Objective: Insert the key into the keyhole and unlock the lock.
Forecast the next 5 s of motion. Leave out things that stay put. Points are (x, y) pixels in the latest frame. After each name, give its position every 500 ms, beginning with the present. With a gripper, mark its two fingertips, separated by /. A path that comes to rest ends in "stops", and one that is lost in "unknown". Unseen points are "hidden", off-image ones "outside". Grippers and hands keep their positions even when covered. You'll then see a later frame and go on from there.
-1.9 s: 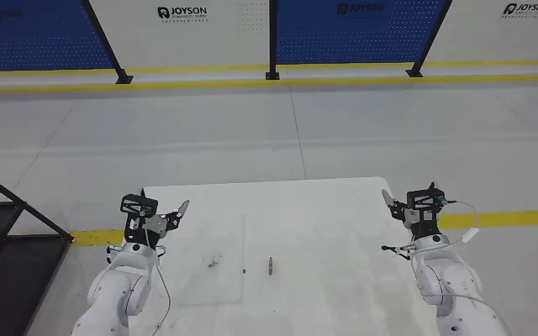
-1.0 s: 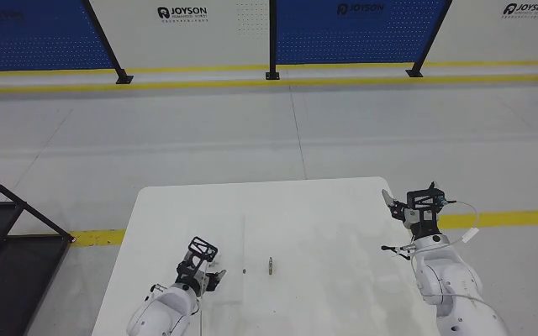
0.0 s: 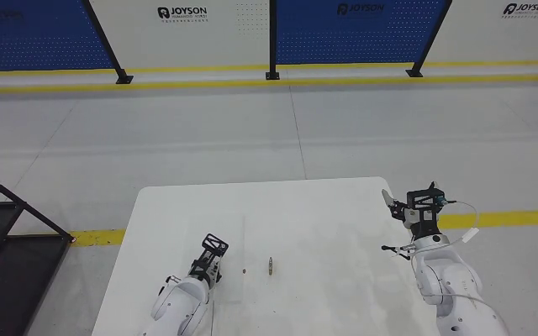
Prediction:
small silver key: hidden hidden hidden (208, 248) (201, 244) (201, 244) (201, 244) (201, 244) (201, 244) (216, 248) (232, 252)
brass padlock: (271, 266) (271, 266) (271, 266) (271, 266) (271, 266) (271, 266) (271, 266) (271, 266) (272, 265) (280, 256) (289, 247)
robot's left gripper: (203, 256)/(217, 264) (209, 258)/(210, 259) (207, 259)/(208, 259) (207, 245)/(207, 245) (198, 242)/(199, 242) (198, 242)/(199, 242) (198, 242)/(199, 242) (198, 242)/(199, 242) (198, 242)/(199, 242) (199, 240)/(200, 240) (229, 253)/(229, 253)
robot's right gripper: (375, 186)/(429, 178) (375, 186)/(429, 178) (375, 186)/(429, 178) (375, 186)/(429, 178) (314, 242)/(357, 216) (263, 281)/(294, 245) (254, 274)/(282, 247) (257, 265)/(271, 252) (265, 258)/(267, 257) (270, 238)/(271, 237) (284, 238)/(285, 235)

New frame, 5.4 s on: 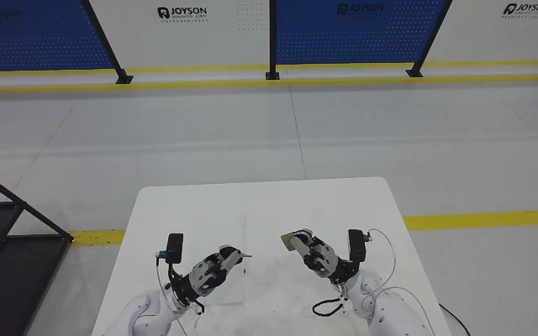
small silver key: (244, 255) (249, 247) (259, 237) (266, 234) (273, 232) (277, 229) (279, 228) (280, 228) stops
brass padlock: (295, 240) (294, 234) (296, 227) (296, 225) (296, 225) (296, 225) (296, 225) (294, 225) (293, 227) stops
robot's left gripper: (239, 251)/(240, 252) (243, 244)/(243, 244) (253, 232)/(253, 232) (258, 231)/(258, 231) (265, 229)/(265, 229) (267, 226)/(267, 227) (270, 225)/(270, 226) (273, 226)/(273, 227) (277, 230)/(277, 230) (275, 231)/(275, 232) (274, 232)/(274, 234)
robot's right gripper: (289, 234)/(290, 232) (290, 227)/(290, 225) (293, 216)/(293, 215) (293, 216)/(293, 215) (293, 216)/(293, 215) (293, 216)/(293, 215) (293, 216)/(293, 215) (290, 216)/(290, 214) (288, 218)/(288, 217) stops

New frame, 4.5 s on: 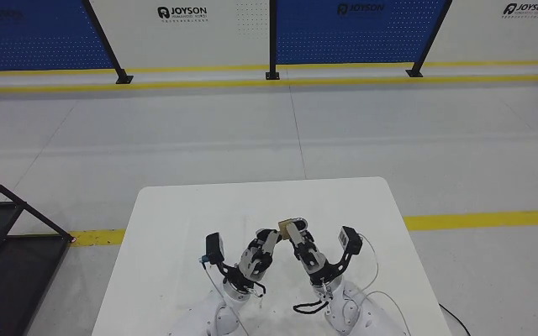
robot's left gripper: (275, 231)/(275, 232) (274, 233)/(274, 234) (268, 224)/(275, 239) (271, 229)/(273, 237) (274, 230)/(276, 234) (276, 233)/(276, 233) (274, 234)/(274, 234) (275, 235)/(276, 236) (275, 237)/(275, 238) (274, 238)/(274, 239) (249, 225)/(279, 259)

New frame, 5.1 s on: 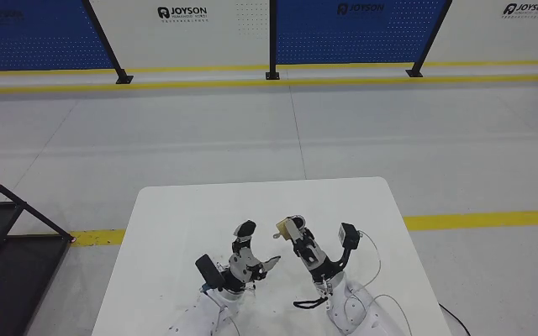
small silver key: (280, 234) (280, 233) (280, 233) (279, 234) (278, 234) (277, 235) (276, 235) (274, 232) (248, 240) (230, 281) (235, 274)
brass padlock: (289, 227) (290, 226) (289, 226) (288, 227) (287, 228) (287, 228) (287, 228) (284, 224) (253, 230) (230, 270) (235, 264)
robot's left gripper: (245, 222)/(280, 263) (257, 220)/(278, 250) (271, 229)/(279, 240) (277, 236)/(278, 237) (274, 236)/(275, 236) (275, 238)/(276, 239) (273, 238)/(273, 239) (248, 224)/(279, 263) (184, 224)/(215, 257) (139, 227)/(180, 250) (139, 227)/(180, 250)
robot's right gripper: (285, 216)/(285, 215) (286, 215)/(286, 214) (285, 216)/(285, 215) (283, 217)/(283, 216) (281, 219)/(281, 218) (279, 220)/(280, 219) (279, 220)/(279, 219) (281, 215)/(282, 214) (244, 224)/(245, 224) (220, 268)/(221, 267) (212, 274)/(240, 248)

